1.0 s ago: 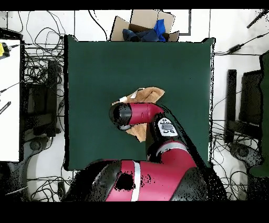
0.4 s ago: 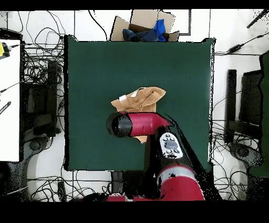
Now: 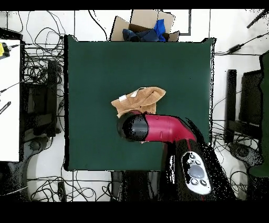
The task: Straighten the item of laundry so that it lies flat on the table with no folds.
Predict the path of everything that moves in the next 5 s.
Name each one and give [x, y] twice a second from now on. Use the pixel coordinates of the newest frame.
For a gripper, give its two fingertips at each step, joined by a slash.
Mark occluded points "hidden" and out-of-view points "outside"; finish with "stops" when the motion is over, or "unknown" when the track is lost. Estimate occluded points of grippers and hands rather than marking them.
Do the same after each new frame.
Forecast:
gripper: [133, 115]/[142, 115] [148, 112]/[157, 112] [149, 110]/[158, 109] [147, 110]/[155, 110] [143, 110]/[152, 109] [146, 103]/[154, 103] [149, 93]/[157, 93] [145, 88]/[153, 87] [142, 91]/[150, 90] [146, 96]/[154, 95] [149, 96]/[157, 95]

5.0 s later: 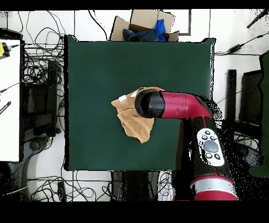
tan towel: [138, 111] [138, 111] [138, 111] [138, 111] [139, 111] [139, 111] [139, 111] [139, 111] [140, 111] [141, 111] [144, 111]
gripper: [149, 96]/[157, 95] [145, 95]/[154, 94] [129, 98]/[137, 96] [122, 100]/[129, 98] [124, 101]/[131, 100] [125, 101]/[132, 100] [126, 101]/[133, 99] [137, 103]/[144, 102] [141, 106]/[149, 106] [141, 106]/[149, 106] [153, 108]/[161, 107]

